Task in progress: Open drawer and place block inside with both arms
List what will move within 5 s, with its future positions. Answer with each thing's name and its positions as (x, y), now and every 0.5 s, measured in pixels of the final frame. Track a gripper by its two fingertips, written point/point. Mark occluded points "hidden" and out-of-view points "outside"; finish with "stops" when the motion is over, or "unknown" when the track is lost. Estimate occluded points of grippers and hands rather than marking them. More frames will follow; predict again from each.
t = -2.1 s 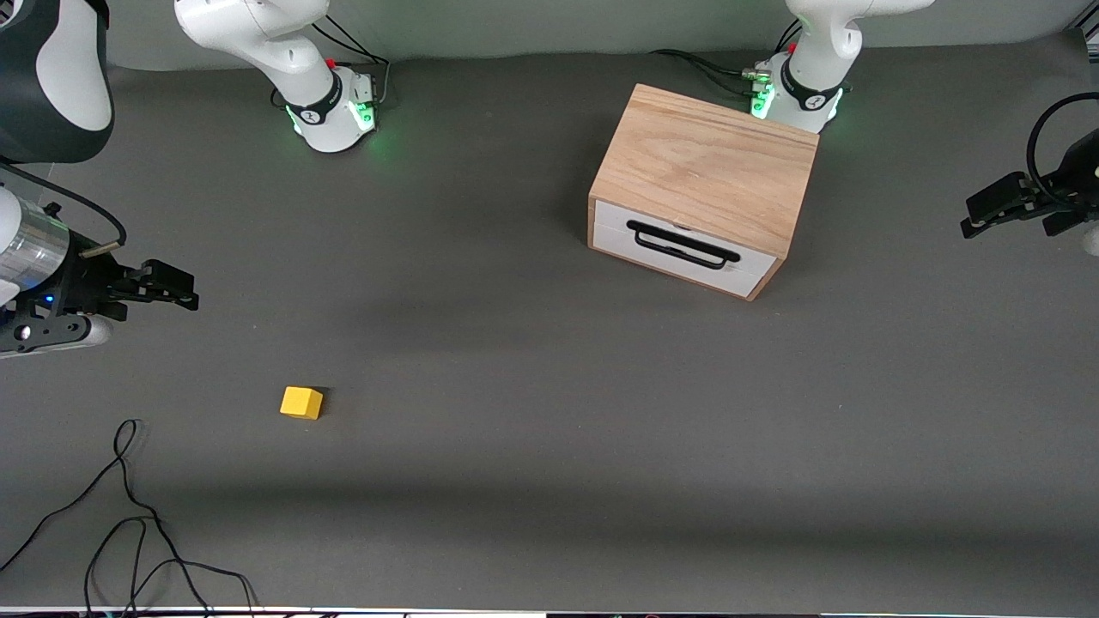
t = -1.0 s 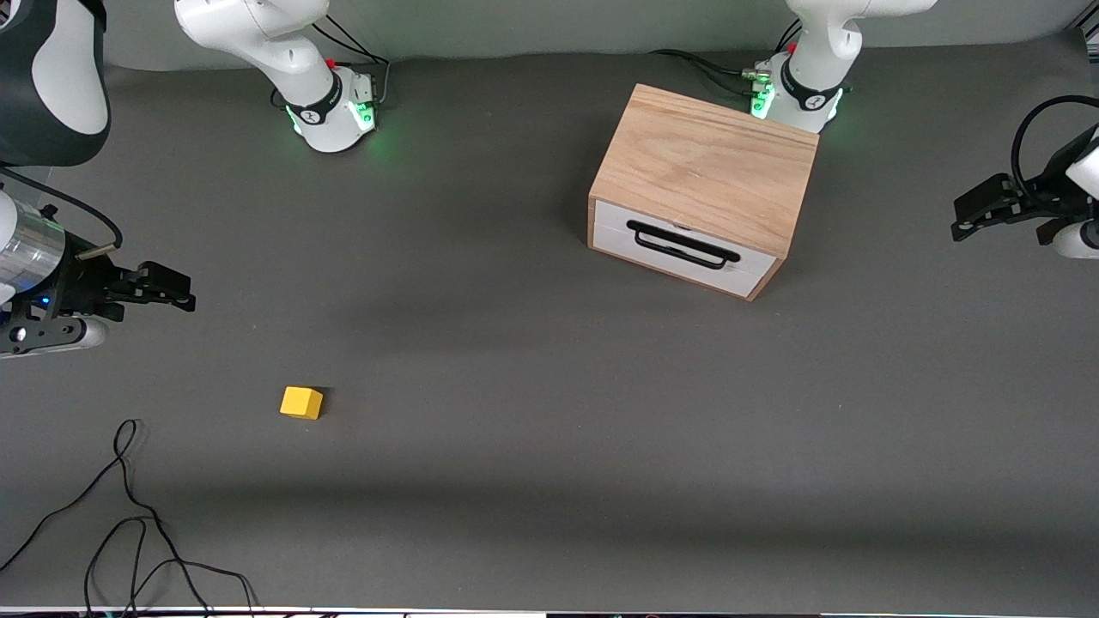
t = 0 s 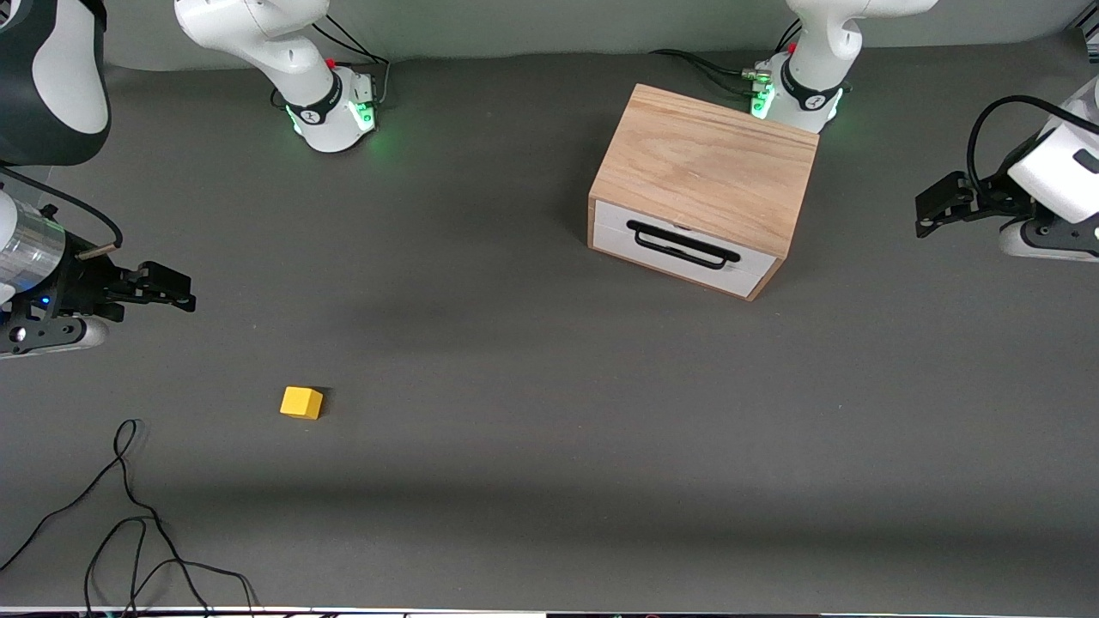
robot's left gripper: (922, 231)/(1000, 236) (918, 231)/(996, 236) (826, 231)/(896, 214) (674, 236)/(717, 190) (664, 265)/(693, 211) (680, 303)/(703, 253) (669, 302)/(689, 256) (666, 292)/(684, 246) (662, 293)/(680, 248) (660, 298)/(679, 253) (656, 310)/(675, 265)
robot's right gripper: (125, 315)/(191, 306) (126, 316)/(192, 307) (129, 321)/(195, 312) (139, 327)/(203, 319) (159, 352)/(222, 344) (157, 360)/(217, 353) (159, 363)/(219, 355) (164, 367)/(223, 360) (168, 381)/(226, 374) (189, 393)/(245, 387) (228, 404)/(278, 401)

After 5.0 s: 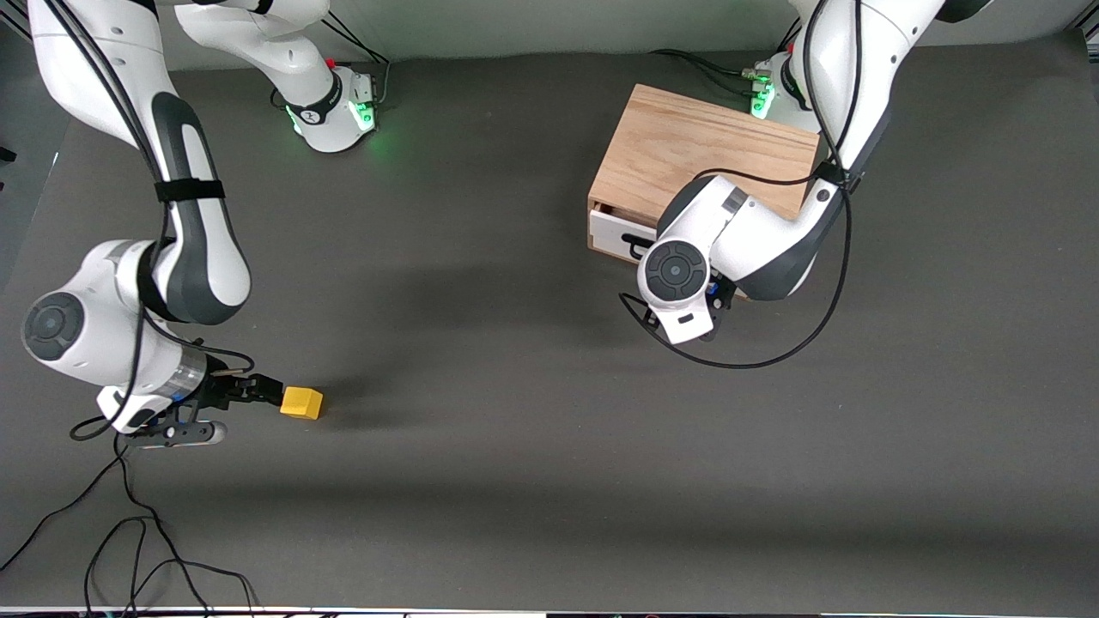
yellow block: (302, 402) (302, 402) (302, 402) (302, 402) (302, 402) (301, 402) (294, 398) (306, 359) (450, 291) (604, 258) (622, 263)
white-fronted wooden drawer: (694, 215) (690, 224) (682, 242) (675, 260) (669, 275) stops
robot's left gripper: (655, 310)/(674, 266) (647, 322)/(667, 278) (640, 344)/(659, 299) (633, 367)/(651, 321) (624, 402)/(641, 355) (702, 396)/(726, 342) (884, 294)/(936, 255) (969, 232)/(1037, 220) (941, 226)/(1015, 224) (943, 228)/(1017, 227) (940, 238)/(1015, 240)
robot's right gripper: (228, 404)/(278, 401) (267, 407)/(310, 408) (282, 402)/(325, 403) (282, 403)/(324, 404) (280, 404)/(322, 406) (291, 407)/(316, 407) (291, 405)/(316, 403) (266, 365)/(298, 366) (442, 289)/(478, 293) (590, 263)/(624, 268) (606, 267)/(636, 272)

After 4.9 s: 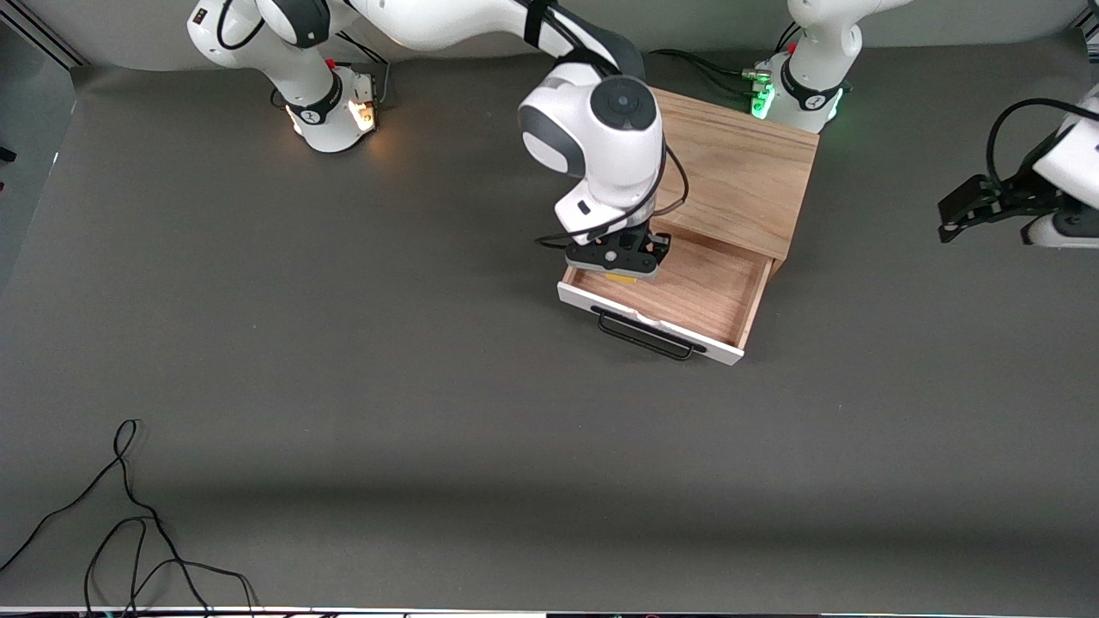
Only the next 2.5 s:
robot's left gripper: (945, 236)/(1021, 237) (946, 247)/(1021, 250) (933, 251)/(1008, 256) (944, 254)/(1020, 258) (946, 254)/(1023, 258) (945, 245)/(1022, 248)
robot's right gripper: (607, 266)/(637, 271) (609, 262)/(637, 269) (606, 262)/(637, 271) (601, 251)/(654, 264) (396, 302)/(457, 315) (175, 306)/(235, 314)

